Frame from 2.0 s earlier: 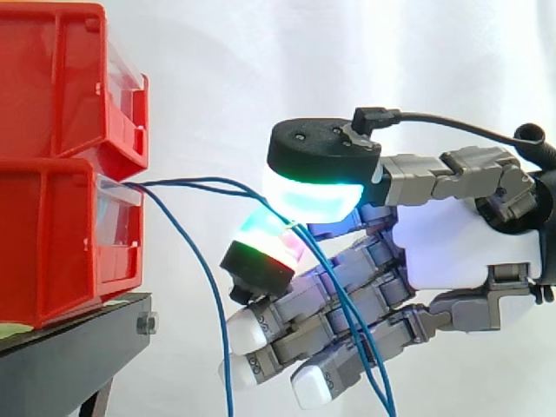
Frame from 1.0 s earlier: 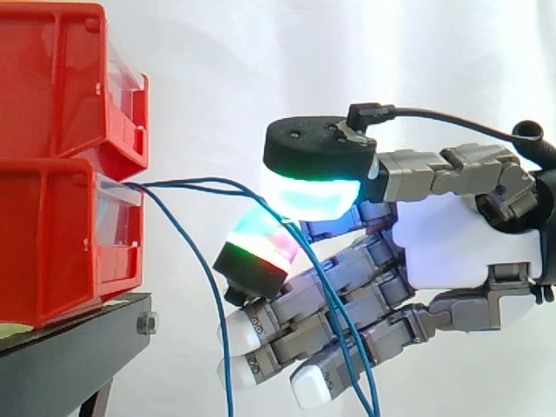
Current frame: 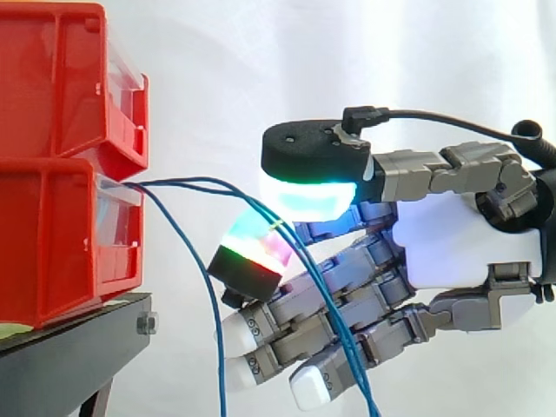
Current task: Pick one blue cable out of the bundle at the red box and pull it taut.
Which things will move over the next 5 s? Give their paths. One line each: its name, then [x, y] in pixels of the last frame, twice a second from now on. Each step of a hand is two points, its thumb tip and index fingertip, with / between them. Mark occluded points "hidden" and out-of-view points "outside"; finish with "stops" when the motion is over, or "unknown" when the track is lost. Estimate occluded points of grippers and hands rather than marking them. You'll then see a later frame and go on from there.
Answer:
blue cable with white tag: [293, 237] [290, 235] [314, 233] [311, 232] [310, 234] [312, 232] [298, 237] [284, 242] [322, 234] stops
plain blue cable: [290, 239] [286, 238] [311, 235] [309, 234] [308, 235] [310, 234] [295, 239] [280, 244] [319, 235] stops
five-fingered robot hand: [275, 197]/[261, 223] [275, 146]/[261, 224] [282, 155]/[275, 218] [281, 188]/[277, 218] [279, 191]/[277, 219] [278, 189]/[275, 217] [279, 202]/[267, 222] [280, 215]/[258, 227] [280, 176]/[278, 217] [278, 183]/[281, 216] [277, 186]/[281, 216]

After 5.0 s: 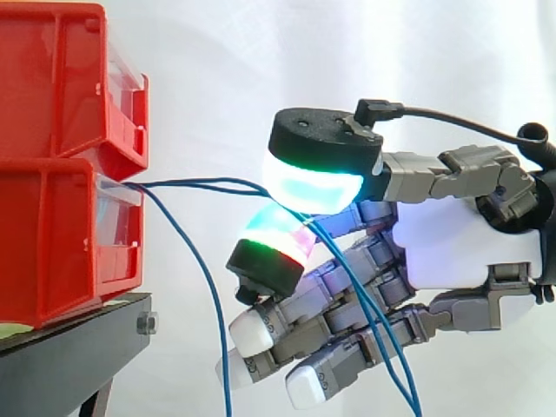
blue cable with white tag: [319, 231] [314, 232] [298, 235] [300, 234] [305, 234] [305, 233] [308, 231] [312, 232] [314, 235] [334, 222] [364, 213]
plain blue cable: [316, 233] [312, 234] [229, 266] [213, 272] [215, 272] [216, 273] [214, 272] [213, 272] [212, 272] [208, 275] [190, 281]
five-fingered robot hand: [277, 186]/[281, 216] [278, 191]/[277, 218] [279, 206]/[268, 222] [279, 204]/[269, 221] [280, 201]/[271, 219] [280, 200]/[272, 218] [281, 197]/[274, 216] [282, 196]/[276, 215] [283, 197]/[277, 215] [299, 183]/[295, 204] [334, 183]/[329, 205]

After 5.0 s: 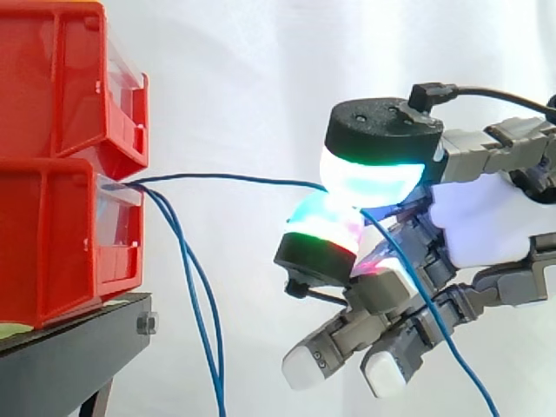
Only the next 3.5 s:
blue cable with white tag: [364, 213] [354, 218] [345, 223] stops
plain blue cable: [204, 279] [193, 281] [182, 284] stops
five-fingered robot hand: [334, 183]/[329, 205] [339, 198]/[332, 218] [344, 213]/[335, 231] stops

